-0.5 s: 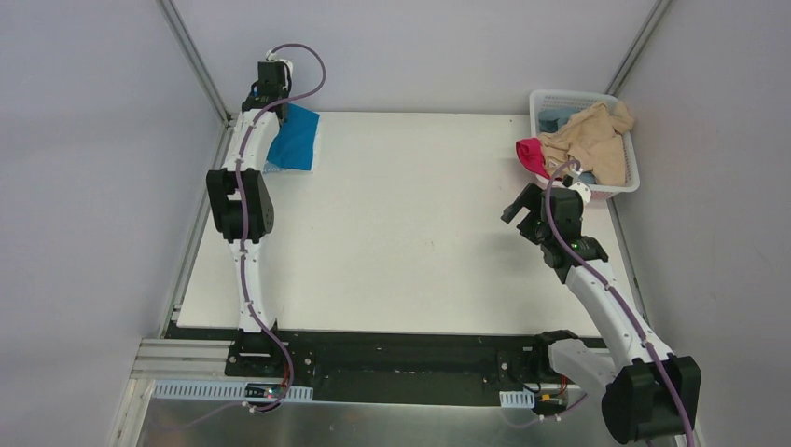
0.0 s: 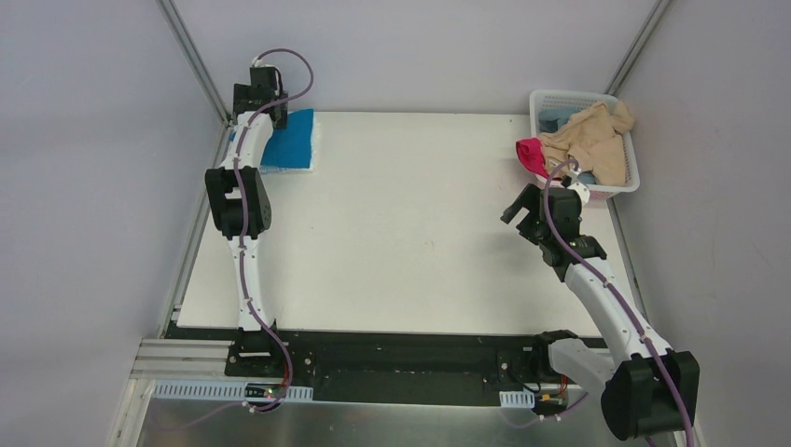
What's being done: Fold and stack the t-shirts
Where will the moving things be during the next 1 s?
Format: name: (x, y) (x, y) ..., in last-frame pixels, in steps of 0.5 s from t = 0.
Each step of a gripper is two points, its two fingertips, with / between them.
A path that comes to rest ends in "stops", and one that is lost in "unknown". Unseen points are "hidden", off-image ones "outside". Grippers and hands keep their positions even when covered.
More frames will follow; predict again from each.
robot's left gripper: (242, 119)/(271, 123) (244, 122)/(277, 123) (282, 154)/(318, 143)

